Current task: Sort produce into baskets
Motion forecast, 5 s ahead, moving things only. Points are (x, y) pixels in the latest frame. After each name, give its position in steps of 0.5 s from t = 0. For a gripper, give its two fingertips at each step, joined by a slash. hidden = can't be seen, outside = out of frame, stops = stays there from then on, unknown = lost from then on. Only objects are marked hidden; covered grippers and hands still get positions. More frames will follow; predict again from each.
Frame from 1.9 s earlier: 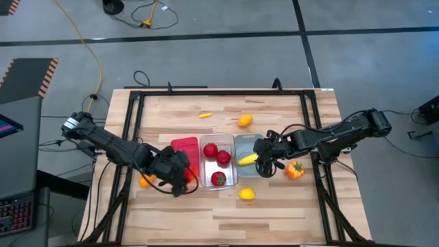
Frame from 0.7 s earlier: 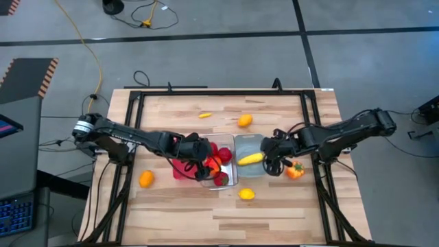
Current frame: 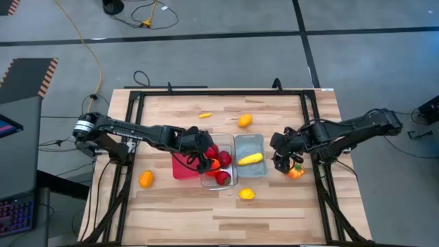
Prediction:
robot's right gripper: (271, 159)/(275, 149) (285, 164)/(288, 152) (296, 171)/(296, 158) (302, 173)/(301, 160) (299, 175)/(298, 162) (300, 180)/(299, 168) (294, 185)/(293, 173) (293, 184)/(292, 172) (291, 185)/(291, 173) (289, 184)/(290, 169) (293, 173)/(295, 157)

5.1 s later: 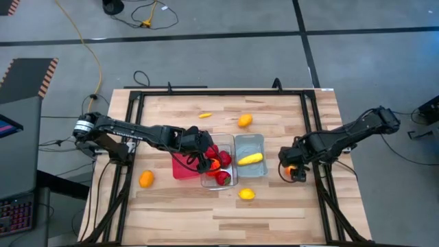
orange bell pepper: (294, 169) (294, 169) (294, 169) (294, 169) (292, 169) (286, 166) (271, 163) (242, 163) (225, 165) stops
robot's right gripper: (292, 172)/(294, 156) (296, 175)/(295, 159) (296, 177)/(294, 161) (294, 177)/(292, 163) (290, 175)/(290, 163) (288, 171)/(288, 159) (277, 165)/(277, 153) (246, 168)/(245, 155) (229, 169)/(228, 157) stops

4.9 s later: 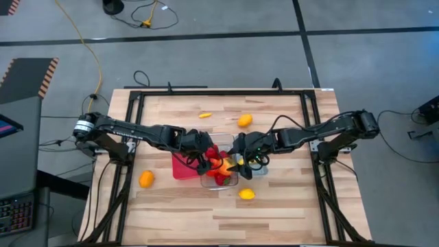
oval orange fruit: (146, 179) (146, 179) (146, 179) (146, 179) hidden hidden hidden (182, 170) (187, 158) hidden (192, 165)
robot's left gripper: (208, 147)/(214, 163) (185, 148)/(191, 164) (156, 156)/(166, 173) (143, 168)/(155, 182) (142, 172)/(154, 185) (145, 176)/(153, 186) (155, 183)/(161, 194) (178, 174)/(184, 187) (183, 150)/(190, 162) (182, 148)/(190, 160) (182, 141)/(190, 155)
robot's right gripper: (227, 170)/(227, 154) (227, 169)/(227, 153) (234, 166)/(233, 148) (238, 174)/(235, 156) (241, 182)/(237, 164) (246, 191)/(243, 173) (252, 197)/(251, 180) (255, 200)/(255, 183) (255, 201)/(255, 183) (256, 202)/(256, 184) (255, 207)/(255, 189)

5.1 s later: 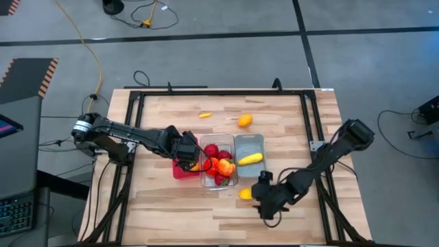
yellow lemon: (247, 194) (246, 195) (244, 196) (243, 197) (209, 174) (191, 157) (188, 150) (189, 145) (191, 151) (184, 151) (183, 151)
robot's left gripper: (182, 141)/(190, 155) (183, 141)/(190, 155) (183, 140)/(190, 154) (176, 130)/(184, 145) (169, 119)/(177, 134) (166, 116)/(175, 131) (165, 114)/(175, 129) (165, 114)/(175, 129) (165, 114)/(175, 129) (171, 115)/(181, 129) (187, 105)/(196, 118)
robot's right gripper: (253, 207)/(254, 189) (248, 203)/(250, 189) (247, 202)/(248, 193) (250, 202)/(251, 192) (210, 179)/(210, 168) (192, 160)/(193, 150) (190, 152)/(193, 144) (190, 150)/(193, 142) (189, 153)/(193, 141) (205, 145)/(208, 132) (235, 133)/(238, 120)

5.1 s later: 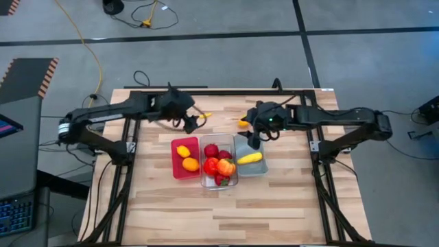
small yellow banana: (205, 115) (205, 115) (205, 115) (205, 115) (205, 115) (205, 115) (215, 115) (232, 117) hidden (237, 150) (237, 150)
robot's left gripper: (190, 104)/(198, 116) (199, 106)/(204, 115) (201, 109)/(204, 118) (201, 109)/(204, 117) (202, 114)/(204, 120) (202, 116)/(203, 116) (203, 115)/(203, 115) (228, 109)/(228, 109) (242, 135)/(242, 136) (245, 140)/(245, 146) (236, 130)/(237, 137)
robot's right gripper: (238, 132)/(241, 120) (241, 133)/(244, 121) (241, 133)/(244, 121) (241, 133)/(244, 121) (241, 133)/(244, 121) (248, 131)/(252, 119) (257, 134)/(261, 122) stops

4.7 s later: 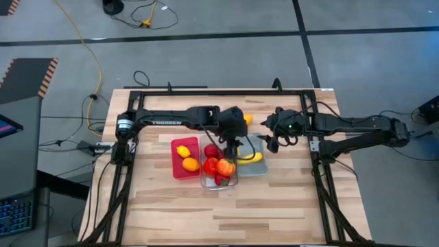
orange-yellow lemon: (245, 121) (245, 121) (245, 121) (245, 121) (245, 121) (243, 120) (236, 113) (228, 107) (213, 112) (197, 132) (190, 137)
robot's left gripper: (244, 137)/(243, 144) (232, 127)/(232, 134) (221, 124)/(222, 130) (213, 122)/(214, 128) (213, 123)/(215, 129) (212, 123)/(214, 129) (206, 118)/(207, 124) (188, 120)/(190, 126) (176, 129)/(177, 135) (169, 131)/(170, 137) (171, 133)/(171, 139)
robot's right gripper: (257, 136)/(261, 124) (255, 136)/(259, 122) (255, 138)/(258, 121) (252, 125)/(254, 109) (247, 122)/(248, 108) (247, 127)/(246, 114) (248, 126)/(247, 118) (240, 112)/(239, 103) (216, 116)/(215, 106) (201, 139)/(199, 126) (193, 147)/(192, 135)

